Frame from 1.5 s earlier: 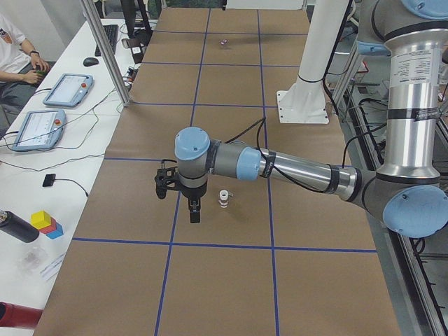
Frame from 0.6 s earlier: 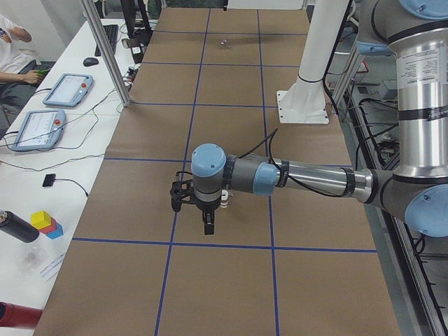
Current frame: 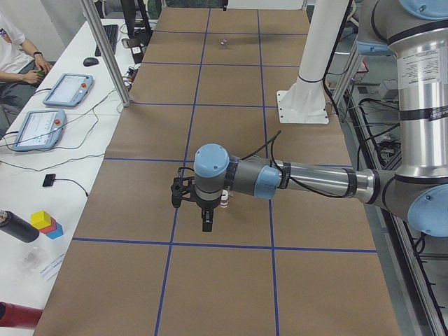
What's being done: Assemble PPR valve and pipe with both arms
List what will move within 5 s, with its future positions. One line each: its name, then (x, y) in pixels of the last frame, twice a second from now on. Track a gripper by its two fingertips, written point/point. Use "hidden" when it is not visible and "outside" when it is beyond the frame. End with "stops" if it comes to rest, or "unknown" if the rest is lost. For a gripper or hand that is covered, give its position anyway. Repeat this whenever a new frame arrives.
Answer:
white PPR valve: (224, 199) (224, 199) (224, 199) (224, 199) (224, 199) (224, 199) (224, 199) (224, 198) (223, 198) (217, 171) (209, 134)
robot's left gripper: (206, 227)/(207, 203) (205, 222)/(208, 198) (210, 209)/(211, 187) (214, 201)/(215, 182) (220, 201)/(221, 183) (223, 202)/(225, 184) (224, 204)/(226, 188) (225, 203)/(226, 191) (224, 198)/(224, 191) (221, 187)/(221, 180) (208, 139)/(207, 133)

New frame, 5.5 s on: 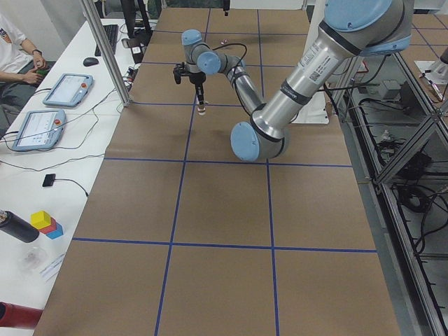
white PPR valve: (202, 108) (199, 103) (197, 99) (198, 99) stops
robot's left gripper: (199, 100)/(199, 95) (194, 95)/(193, 91) (197, 95)/(197, 91) (199, 95)/(198, 91) (200, 95)/(200, 91) (200, 96)/(200, 92) (201, 96)/(200, 92) (201, 93)/(200, 87) (205, 102)/(205, 93) (210, 120)/(211, 109) (212, 123)/(213, 112)
robot's right gripper: (226, 16)/(225, 11) (226, 16)/(224, 12) (226, 17)/(224, 12) (226, 17)/(224, 12) (226, 17)/(224, 12) (226, 17)/(224, 12) (226, 17)/(224, 12) (226, 17)/(224, 12) (224, 25)/(223, 20) (227, 37)/(225, 31) (226, 41)/(225, 35)

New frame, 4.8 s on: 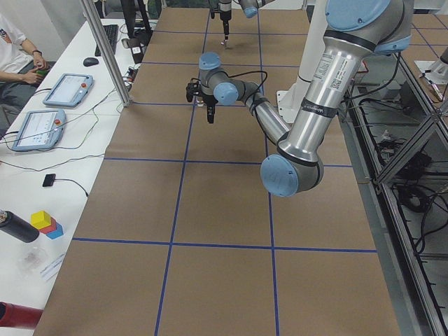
small metal pipe fitting: (224, 44) (224, 44) (224, 44) (224, 44) (223, 44) (220, 44) (217, 45) (205, 51) (203, 62) (202, 71) (201, 76)
robot's left gripper: (211, 123)/(212, 112) (212, 123)/(213, 112) (212, 123)/(213, 112) (212, 123)/(213, 112) (211, 124)/(213, 112) (212, 123)/(213, 112) (212, 124)/(213, 113) (210, 139)/(213, 127) (209, 154)/(212, 143) (209, 161)/(213, 149) (209, 164)/(213, 152)
robot's right gripper: (226, 39)/(225, 33) (226, 43)/(224, 37) (226, 44)/(225, 38) (226, 45)/(225, 39) (226, 45)/(225, 41) (225, 44)/(225, 42) (218, 45)/(218, 43) (205, 51)/(206, 49) (204, 63)/(205, 61) (201, 77)/(203, 75) (200, 84)/(201, 81)

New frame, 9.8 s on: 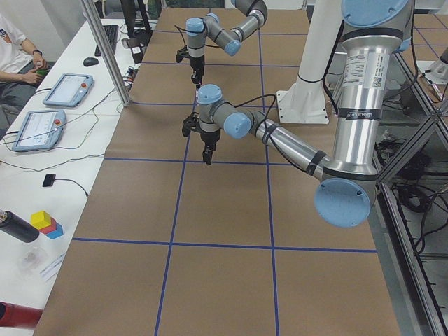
robot's left gripper: (209, 164)/(213, 151) (209, 163)/(213, 150) (209, 163)/(213, 150) (209, 163)/(213, 150) (209, 162)/(213, 150) (209, 163)/(213, 150) (209, 163)/(213, 150) (206, 167)/(211, 153) (196, 190)/(204, 175) (192, 206)/(200, 185) (198, 210)/(205, 187)
robot's right gripper: (199, 89)/(200, 86) (199, 89)/(200, 86) (198, 90)/(201, 85) (198, 90)/(201, 85) (198, 90)/(201, 85) (197, 89)/(200, 83) (200, 73)/(203, 68) (203, 51)/(205, 46) (206, 30)/(206, 25) (214, 19)/(214, 13) (217, 18)/(217, 12)

